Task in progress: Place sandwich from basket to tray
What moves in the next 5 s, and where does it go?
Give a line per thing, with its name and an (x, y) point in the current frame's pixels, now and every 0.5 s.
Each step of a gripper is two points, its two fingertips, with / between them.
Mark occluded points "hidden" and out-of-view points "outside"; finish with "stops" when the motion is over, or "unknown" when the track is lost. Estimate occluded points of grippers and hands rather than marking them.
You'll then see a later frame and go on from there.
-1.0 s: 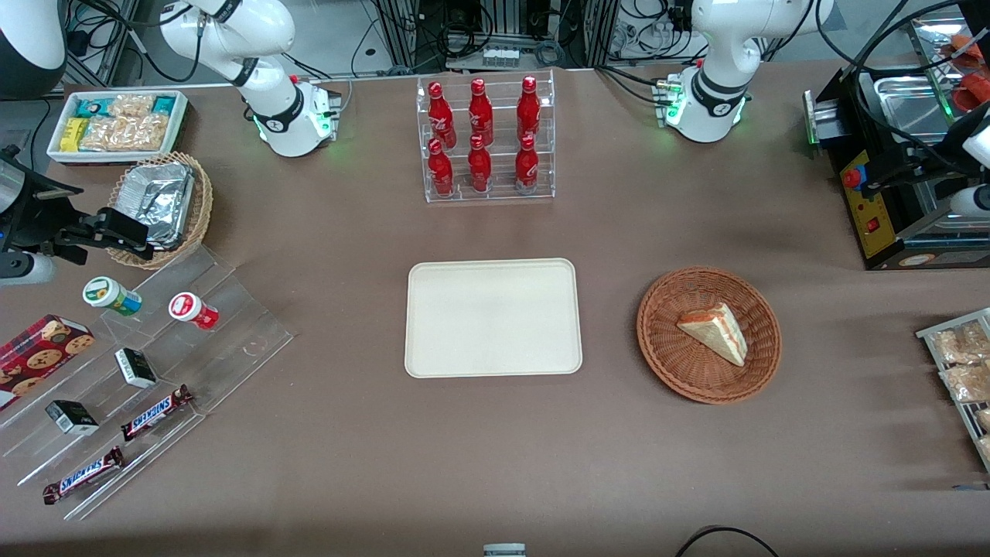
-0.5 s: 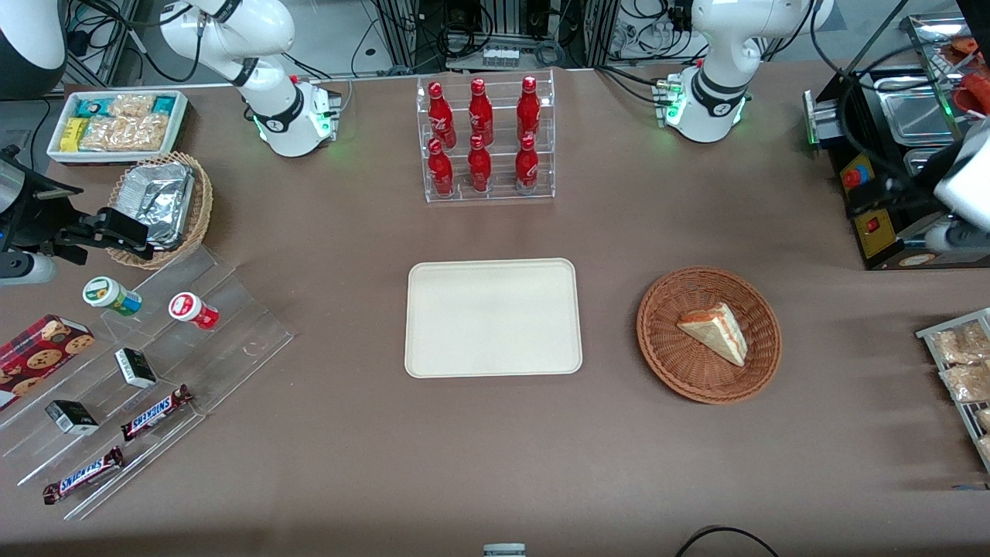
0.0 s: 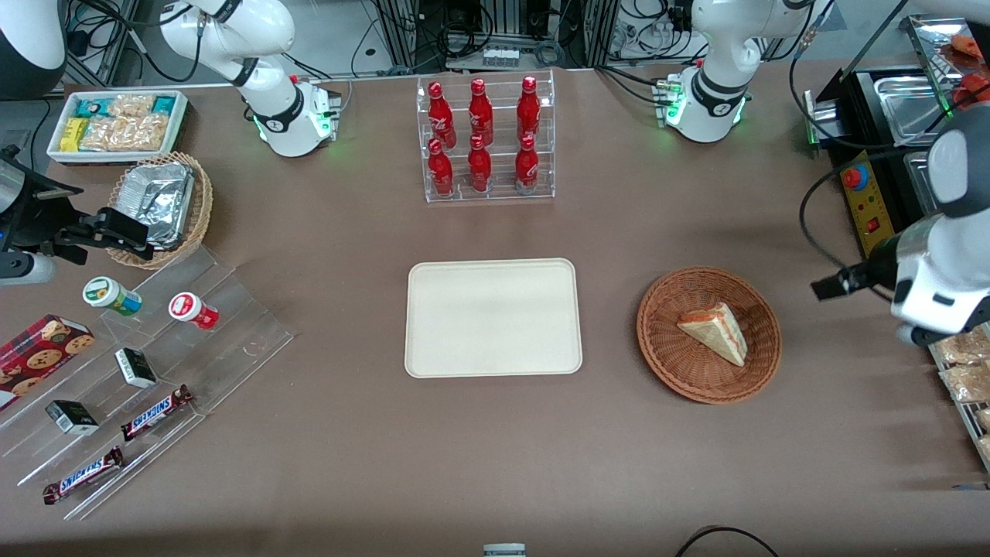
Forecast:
triangular sandwich: (716, 333) (716, 333) (716, 333) (716, 333) (712, 330) (691, 318) (670, 307) (611, 312) (543, 325) (530, 323) (516, 322)
right gripper: (903, 331)/(922, 325) (776, 354)/(792, 339) (750, 351)/(765, 335) (731, 346)/(747, 329) (711, 339)/(727, 322) (686, 321)/(703, 306) (661, 304)/(679, 291) (600, 311)/(621, 304) (532, 330)/(555, 328) (518, 330)/(542, 328) (504, 330)/(529, 328)

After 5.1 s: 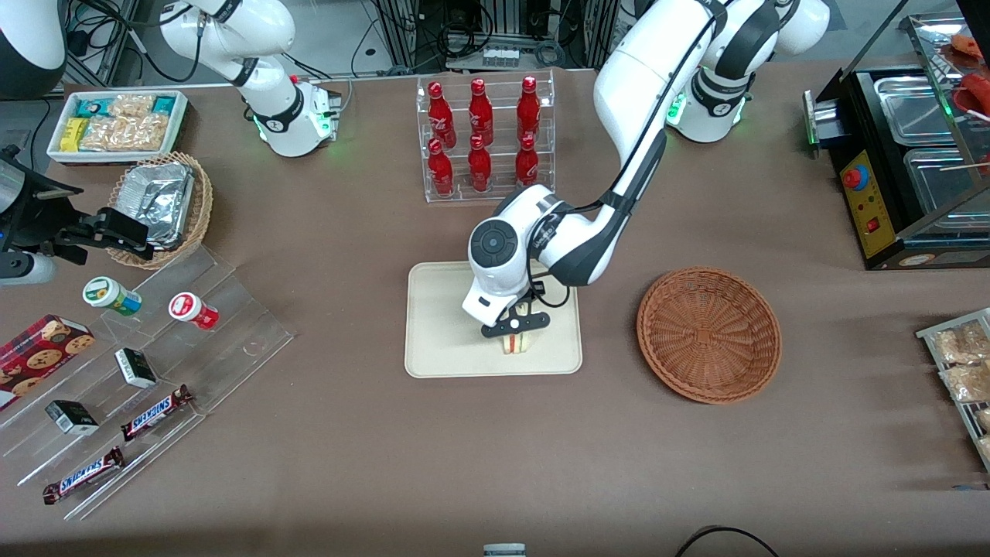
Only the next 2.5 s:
right gripper: (501, 330)/(526, 328) (568, 317)/(594, 314) (635, 303)/(662, 299) outside outside outside

